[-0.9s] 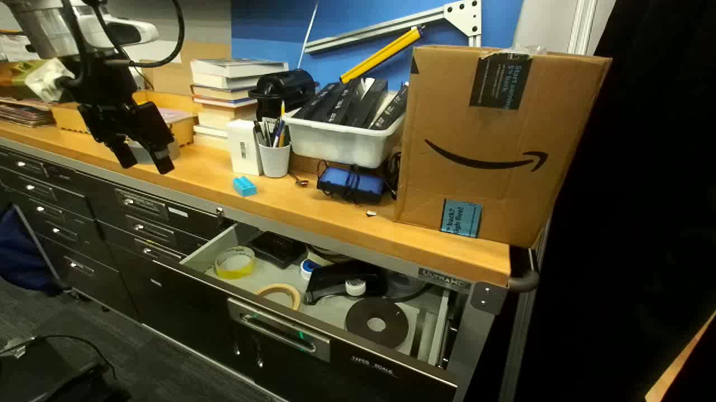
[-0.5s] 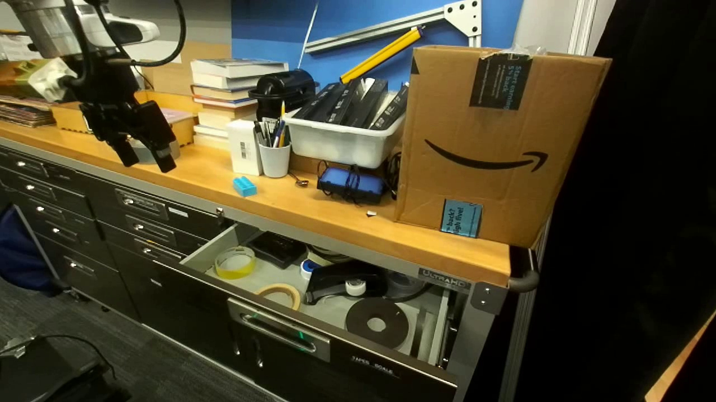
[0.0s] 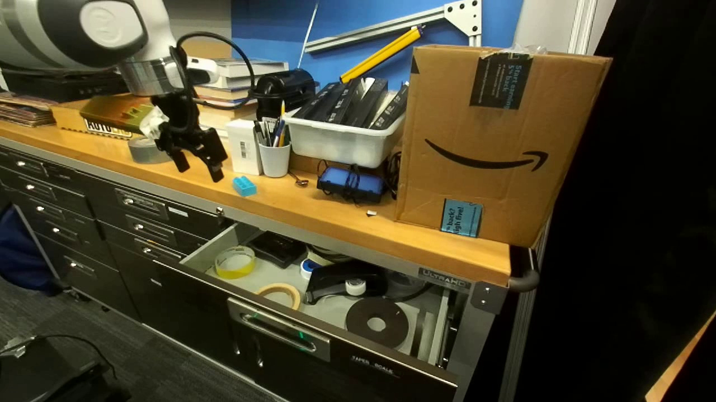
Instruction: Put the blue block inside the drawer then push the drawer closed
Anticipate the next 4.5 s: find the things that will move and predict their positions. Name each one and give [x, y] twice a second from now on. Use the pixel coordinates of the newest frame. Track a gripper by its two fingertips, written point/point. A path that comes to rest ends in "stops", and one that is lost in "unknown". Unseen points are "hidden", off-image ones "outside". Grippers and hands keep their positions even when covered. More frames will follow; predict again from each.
blue toy block: [244, 186] [244, 186] [238, 192] [232, 200] [238, 255] [247, 280] [249, 279] [259, 267] [281, 246] hidden
black drawer with metal handle: [313, 307] [313, 307] [313, 307] [313, 307] [313, 307] [313, 307] [315, 306] [325, 297] [337, 281] [342, 271]
gripper: [219, 179]/[187, 171] [253, 188]/[225, 178] [263, 194]/[240, 185] [250, 204]/[232, 195] [246, 248]/[231, 235] [243, 271]/[225, 251] [195, 320]/[166, 299] [213, 330]/[191, 307] [248, 286]/[232, 268] [267, 258]/[254, 245]

